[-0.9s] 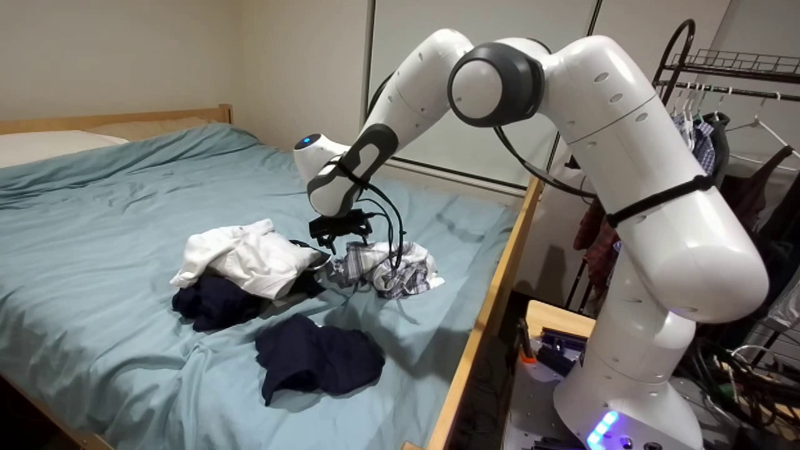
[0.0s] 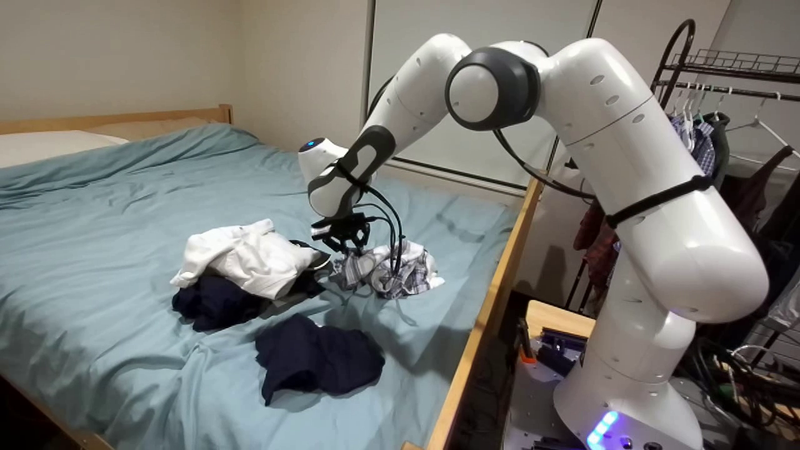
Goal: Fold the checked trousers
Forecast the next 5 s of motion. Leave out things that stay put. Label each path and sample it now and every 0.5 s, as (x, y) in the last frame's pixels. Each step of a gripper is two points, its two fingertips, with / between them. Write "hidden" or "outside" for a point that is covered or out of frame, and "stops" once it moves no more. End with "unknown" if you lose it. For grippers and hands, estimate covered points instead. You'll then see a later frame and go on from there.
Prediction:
checked trousers: (386, 269) (390, 268) (396, 265) (402, 262) stops
gripper: (362, 256)/(351, 258) (372, 251)/(371, 251) (396, 252)/(395, 252) (406, 254)/(405, 253) (412, 256)/(407, 252) (420, 252)/(408, 240) (421, 252)/(409, 240) (425, 236)/(408, 221) (446, 205)/(426, 191) (399, 183)/(371, 173) (379, 179)/(347, 172)

